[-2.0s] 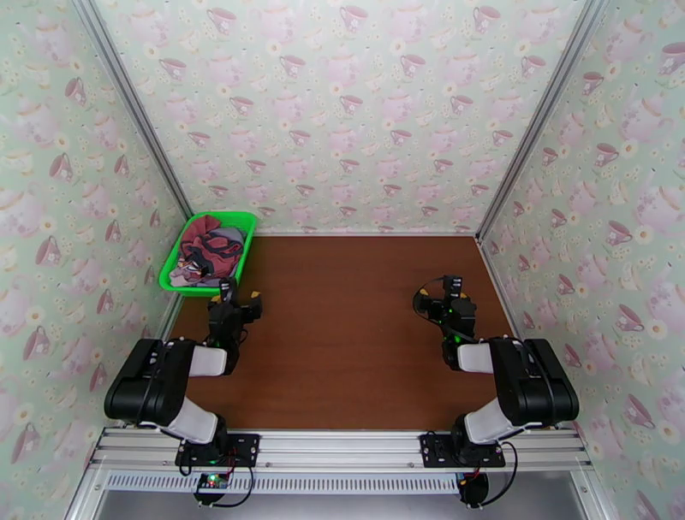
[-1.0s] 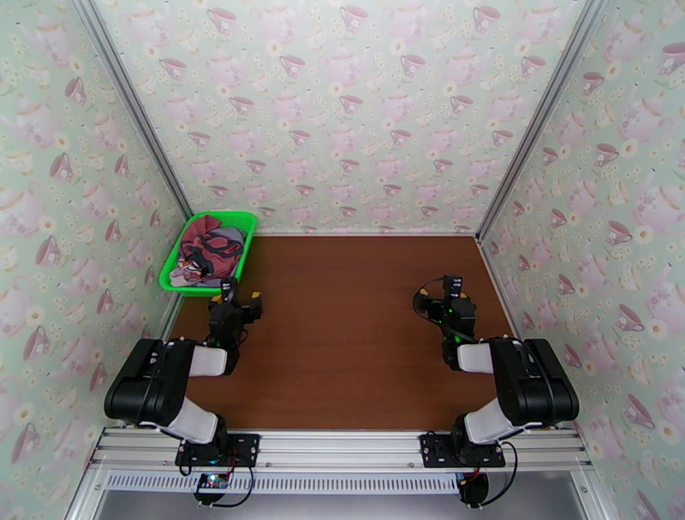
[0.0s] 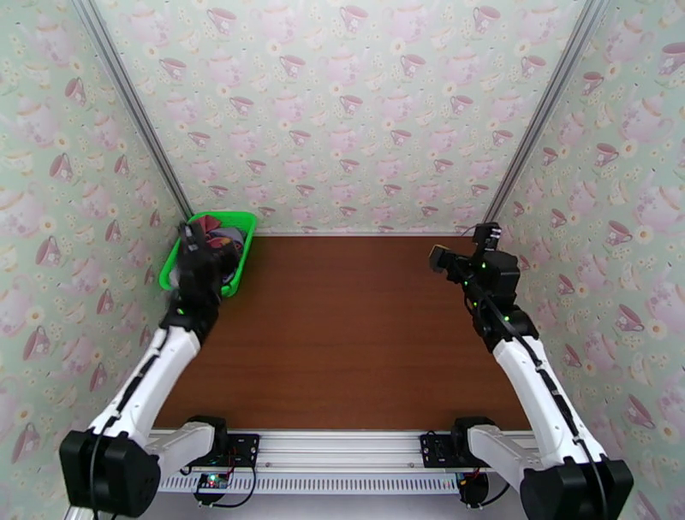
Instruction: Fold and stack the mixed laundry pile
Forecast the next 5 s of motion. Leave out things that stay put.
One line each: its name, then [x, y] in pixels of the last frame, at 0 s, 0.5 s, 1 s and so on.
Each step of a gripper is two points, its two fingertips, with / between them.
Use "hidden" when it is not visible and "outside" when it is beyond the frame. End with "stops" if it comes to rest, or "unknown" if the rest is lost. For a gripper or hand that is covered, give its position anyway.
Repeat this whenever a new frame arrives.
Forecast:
red tank top with navy trim: [209, 248] [209, 248] [209, 248] [209, 248] [207, 238] [234, 220] [278, 267] [339, 303] [344, 305] stops
left gripper: [188, 260]/[227, 255] [184, 254]/[212, 257] [192, 256]/[212, 258] [202, 255]/[207, 257] [198, 193]/[202, 195] [269, 173]/[274, 176] [366, 270]/[370, 273] [405, 306]/[412, 310] [324, 266]/[346, 269] [275, 248]/[299, 251] [279, 263]/[293, 265]
right gripper: [437, 258]/[477, 270] [383, 287]/[418, 292] [363, 293]/[394, 295] [359, 296]/[389, 299] [365, 288]/[399, 292] [381, 286]/[416, 294] [404, 299]/[438, 308] [431, 302]/[465, 315] [415, 301]/[447, 311] [401, 299]/[430, 309] [399, 301]/[427, 311]

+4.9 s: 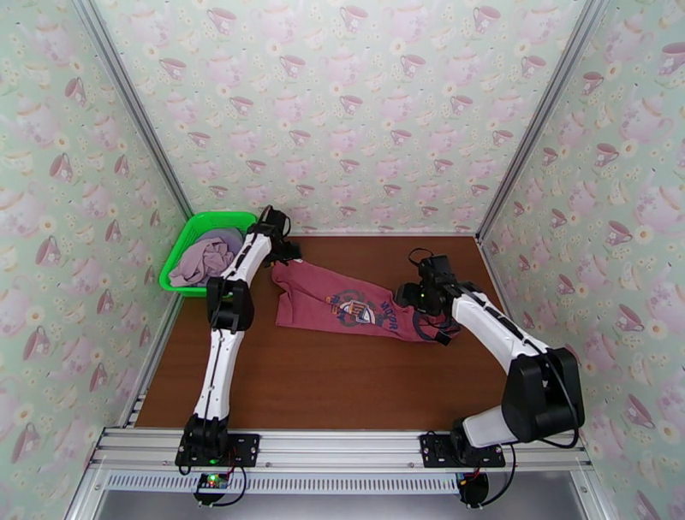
red tank top with navy trim: [347, 306] [348, 307] [341, 303] [345, 305] [348, 302] [354, 279] [350, 266] [355, 214] [351, 267] [353, 292] [354, 294]
left gripper: [277, 262]/[293, 264] [286, 267]/[290, 269] [275, 253]/[279, 255] [278, 259]/[282, 261] [273, 255]/[278, 257] [243, 214]/[247, 217] [260, 184]/[264, 186] [248, 174]/[253, 177] [264, 292]/[269, 295] [244, 302]/[269, 300] [253, 308]/[274, 310]
right gripper: [397, 301]/[425, 310] [408, 302]/[433, 311] [438, 301]/[458, 311] [440, 311]/[451, 316] [449, 303]/[453, 305] [481, 256]/[483, 260] [478, 204]/[481, 208] [472, 184]/[474, 189] [439, 298]/[443, 303] [431, 329]/[454, 341] [397, 304]/[424, 311]

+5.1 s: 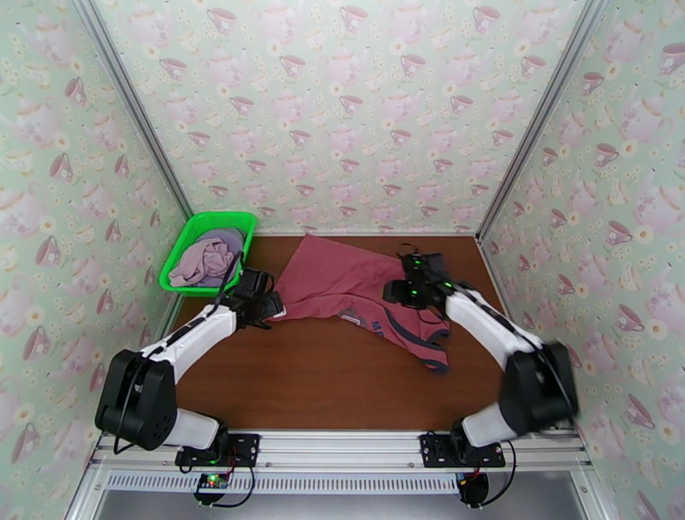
red tank top with navy trim: [354, 294] [354, 294] [348, 317] [346, 334] [347, 334] [356, 305] [356, 305] [356, 304] [357, 299] [360, 292] [361, 293]
left gripper: [257, 311]/[276, 315] [244, 300]/[267, 305] [232, 295]/[260, 300] [227, 292]/[256, 296] [227, 296]/[255, 301] [228, 296]/[256, 302] [268, 296]/[286, 298] [293, 286]/[298, 287] [299, 275]/[304, 276] [290, 293]/[295, 294] [300, 326]/[305, 327]
right gripper: [389, 297]/[415, 303] [381, 312]/[392, 314] [369, 364]/[374, 365] [386, 338]/[409, 346] [375, 301]/[380, 303] [394, 258]/[398, 260] [391, 276]/[403, 281] [362, 309]/[369, 311] [346, 317]/[351, 319] [356, 295]/[360, 297] [356, 293]/[361, 295]

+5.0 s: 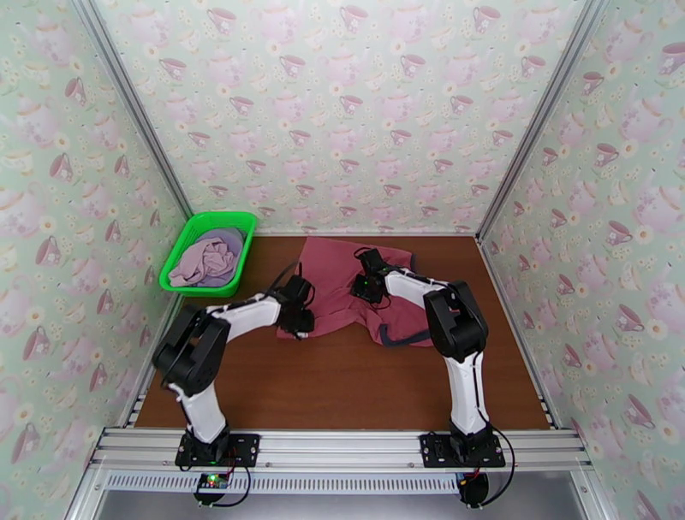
left gripper: [300, 326]/[305, 327] [273, 337]/[278, 339] [259, 338]/[270, 350] [267, 330]/[274, 343] [271, 331]/[276, 342] [272, 333]/[276, 343] [272, 333]/[276, 343] [271, 332]/[274, 336] [258, 281]/[261, 285] [255, 297]/[258, 301] [253, 303]/[256, 306]
right gripper: [356, 293]/[361, 295] [352, 295]/[356, 297] [352, 295]/[356, 297] [352, 296]/[356, 298] [352, 296]/[356, 299] [352, 296]/[356, 299] [352, 296]/[356, 299] [353, 297]/[357, 299] [363, 316]/[368, 318] [384, 330]/[398, 336] [441, 322]/[454, 331]

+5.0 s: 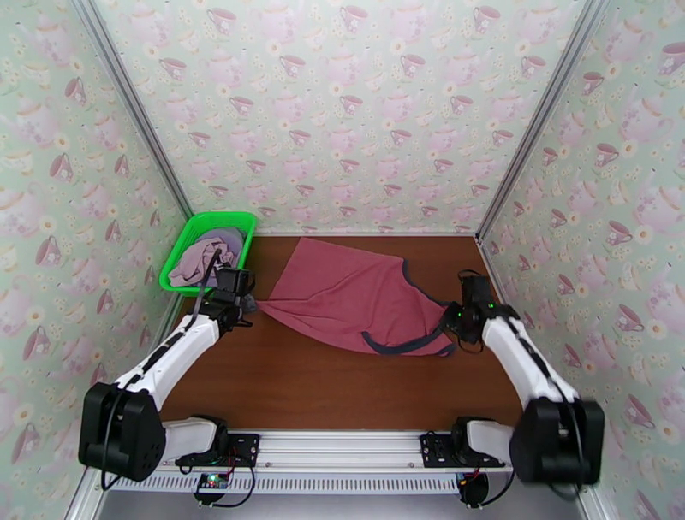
left gripper: [253, 303]/[256, 306] [253, 306]/[256, 309] [255, 317]/[258, 321] [258, 323]/[261, 326] stops
right gripper: [441, 322]/[454, 331] [440, 300]/[447, 305] [438, 276]/[442, 279] [439, 275]/[449, 281] [436, 287]/[450, 295] [436, 292]/[445, 297] [435, 297]/[440, 299] [445, 340]/[449, 342] [441, 347]/[449, 352] [370, 335]/[385, 338] [369, 333]/[385, 336]

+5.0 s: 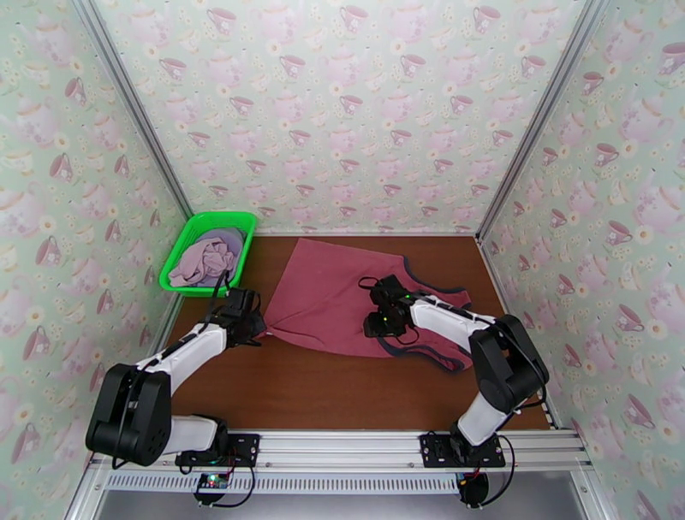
red tank top with navy trim: [362, 305] [362, 305] [362, 305] [362, 305] [362, 305] [362, 305] [362, 305] [362, 305] [362, 305] [360, 303] [369, 317]
left gripper: [260, 327]/[263, 331] [260, 327]/[263, 331] [260, 327]/[263, 331] [260, 326]/[263, 331] [260, 320]/[264, 329] [265, 313]/[269, 318] [270, 305]/[274, 308] [268, 299]/[272, 302] [288, 307]/[293, 309] [284, 319]/[289, 321] [288, 340]/[293, 342]
right gripper: [369, 333]/[385, 336] [376, 338]/[384, 340] [380, 340]/[385, 341] [393, 358]/[399, 361] [396, 351]/[405, 359] [398, 352]/[406, 357] [400, 352]/[407, 355] [427, 333]/[432, 337] [439, 345]/[443, 348] [443, 330]/[447, 333] [453, 342]/[457, 346]

